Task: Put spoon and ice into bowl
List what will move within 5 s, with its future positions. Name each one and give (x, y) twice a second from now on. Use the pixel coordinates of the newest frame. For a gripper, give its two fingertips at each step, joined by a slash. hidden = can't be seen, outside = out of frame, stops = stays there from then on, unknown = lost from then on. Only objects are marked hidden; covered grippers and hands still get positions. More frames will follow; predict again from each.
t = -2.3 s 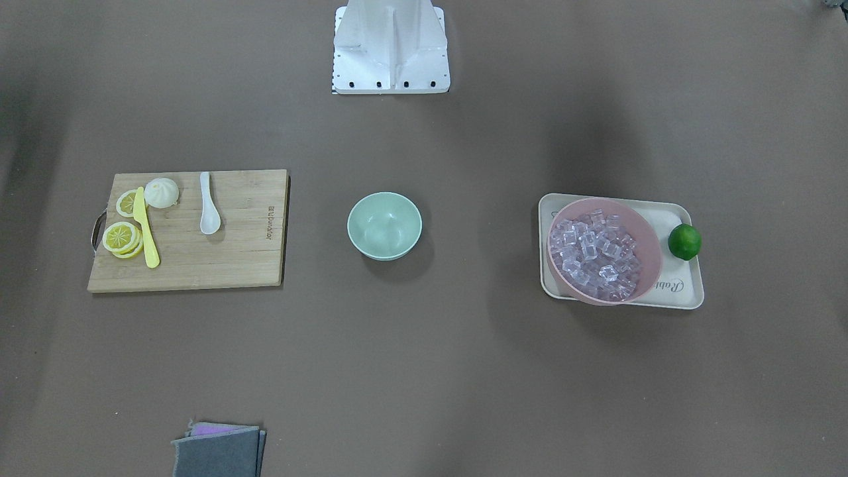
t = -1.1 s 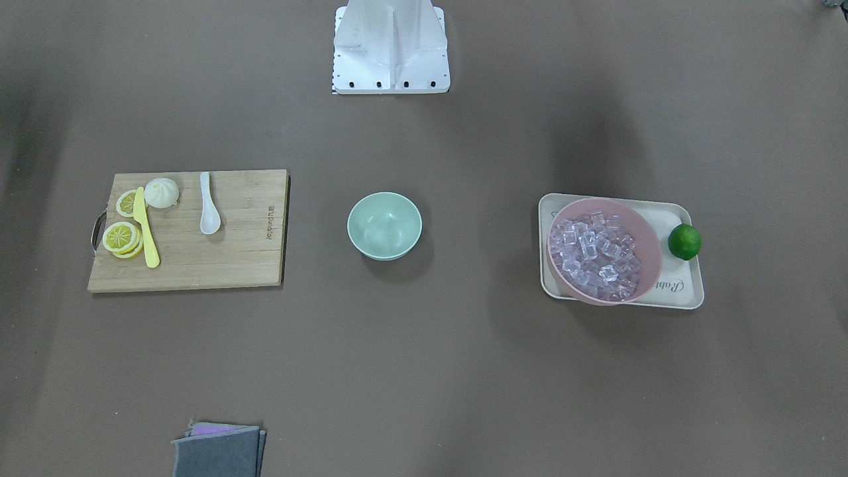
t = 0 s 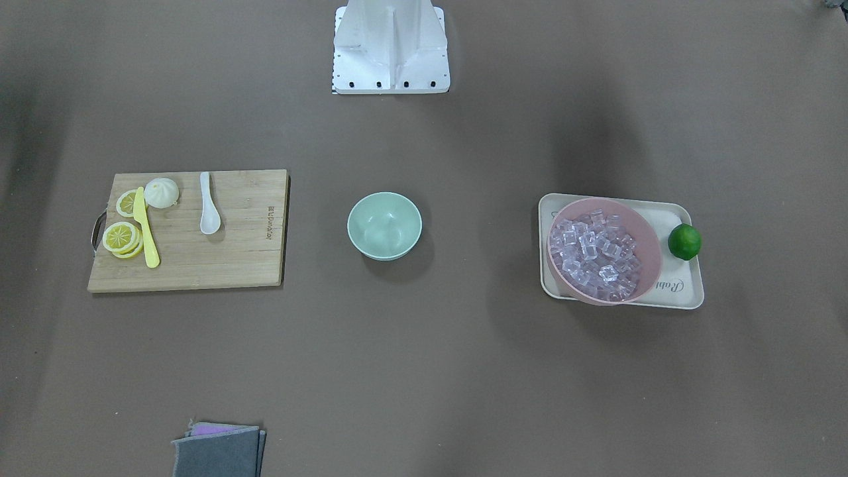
robot's left gripper: outside outside outside outside outside outside outside/(805, 185) (741, 231)/(687, 213) (669, 245)/(616, 234) (644, 258)/(594, 250) (639, 275)/(595, 268)
robot's right gripper: outside outside outside outside outside outside outside outside outside outside (33, 175)/outside

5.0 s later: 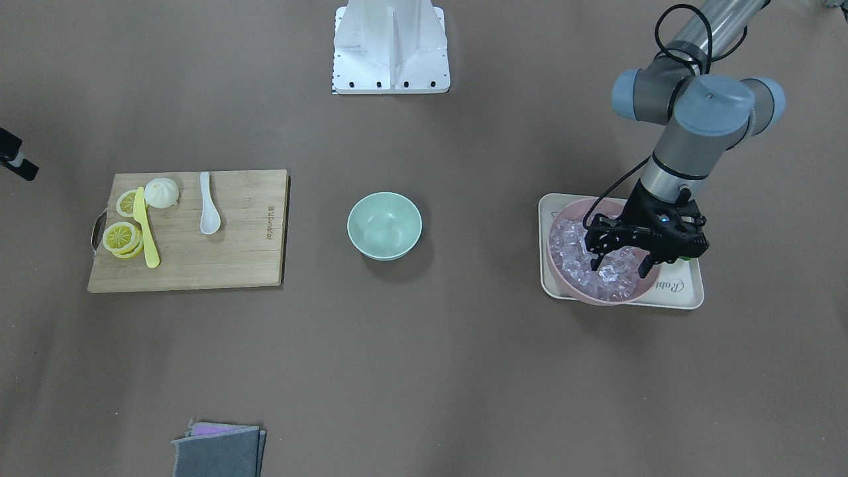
clear ice cube: (608, 273) (609, 273) (610, 274) (610, 272) (612, 268) (627, 263) (641, 258) (632, 259) (623, 259) (614, 259) (607, 258)
robot's left gripper: (639, 275)/(595, 268) (634, 280)/(597, 274) (624, 279)/(598, 275) (616, 278)/(601, 276) (618, 271)/(605, 269) (659, 259)/(645, 256) (646, 260)/(632, 258) (627, 262)/(612, 260) (622, 261)/(607, 259) stops
robot's right gripper: (33, 175)/outside (75, 180)/(24, 186) (94, 180)/(43, 188) (106, 181)/(54, 190) (121, 181)/(68, 190) (165, 185)/(111, 194) (212, 185)/(164, 193) (219, 192)/(182, 198) (225, 194)/(192, 199) (226, 195)/(196, 199) (227, 196)/(202, 200)

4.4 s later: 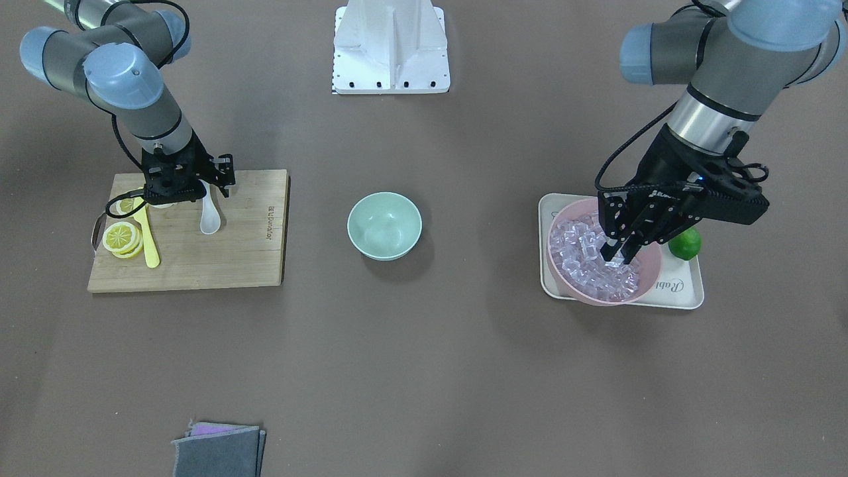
white ceramic spoon: (209, 207) (213, 207) (216, 207) (226, 206) (247, 206) (268, 205) (286, 200) (317, 203) (348, 207) (375, 211) (375, 220)
clear ice cube: (615, 260) (608, 258) (601, 256) (553, 245) (466, 225) (391, 209) (390, 224) stops
robot's left gripper: (621, 261)/(607, 259) (619, 261)/(605, 259) (611, 260)/(596, 258) (551, 246)/(537, 244) (419, 205)/(406, 202) (394, 215)/(381, 213) (384, 235)/(368, 232) (461, 256)/(407, 241) (699, 272)/(632, 248) (842, 272)/(771, 243) (847, 274)/(779, 247)
robot's right gripper: (226, 195)/(196, 199) (228, 196)/(201, 199) (220, 198)/(217, 199) (224, 195)/(221, 196) (251, 194)/(247, 194) (276, 192)/(272, 193) (293, 188)/(289, 189) (317, 185)/(313, 185) (365, 193)/(361, 193) (376, 197)/(372, 198) (389, 192)/(354, 194)

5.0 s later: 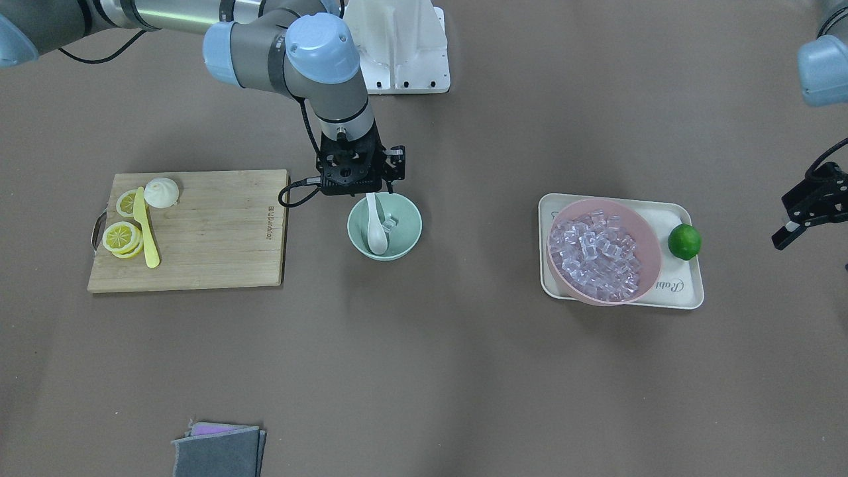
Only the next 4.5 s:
robot's left gripper: (847, 274)/(779, 247) outside/(791, 236) outside/(823, 236) outside/(839, 210) outside outside outside stops
robot's right gripper: (389, 192)/(354, 194) (303, 205)/(245, 212) (131, 288)/(67, 295) outside outside outside outside stops

